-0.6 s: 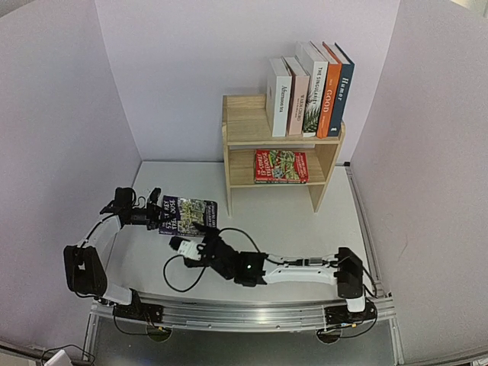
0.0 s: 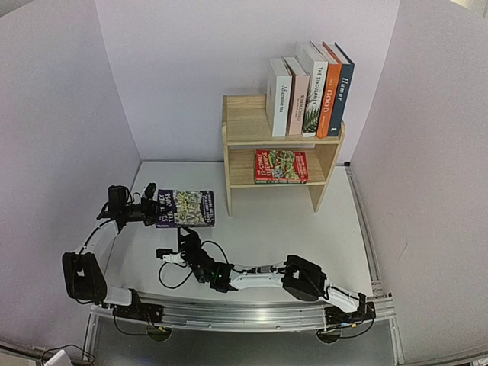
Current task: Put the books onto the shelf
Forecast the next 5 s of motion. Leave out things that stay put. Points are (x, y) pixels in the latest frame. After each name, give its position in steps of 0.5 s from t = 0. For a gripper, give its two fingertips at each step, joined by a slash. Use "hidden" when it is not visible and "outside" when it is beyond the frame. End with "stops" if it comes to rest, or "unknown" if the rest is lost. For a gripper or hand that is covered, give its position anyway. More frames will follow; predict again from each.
purple paperback book: (185, 209) (185, 209) (185, 209) (197, 203) (239, 180) (276, 161) (276, 169) (278, 160) (279, 160) (281, 165) (281, 167)
right gripper: (179, 226)/(181, 223) (182, 221)/(184, 222) (185, 216)/(186, 221) (199, 206)/(200, 213) (243, 183)/(242, 190) (280, 163)/(279, 170) (280, 169)/(278, 174) (280, 161)/(279, 166) (281, 160)/(280, 166) (284, 161)/(282, 167) (286, 161)/(285, 170)

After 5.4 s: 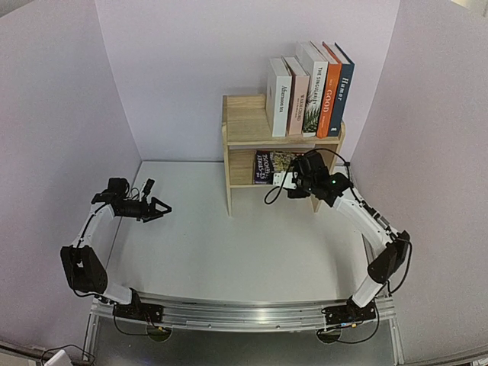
left gripper: (172, 208)/(171, 211) (172, 209)/(172, 212) (172, 209)/(172, 212) (172, 209)/(172, 212) (172, 209)/(172, 212) (172, 209)/(172, 212) (172, 209)/(172, 212) (172, 209)/(172, 212) (172, 209)/(172, 212) (171, 211)/(170, 215) (161, 217)/(160, 221)
right gripper: (291, 162)/(289, 172) (290, 163)/(288, 173) (288, 163)/(287, 171) (287, 162)/(286, 170) (288, 162)/(287, 170) (278, 162)/(277, 171) (265, 162)/(265, 172) (263, 161)/(263, 171) (261, 160)/(261, 169) (267, 170)/(266, 181) (314, 209)/(312, 214)

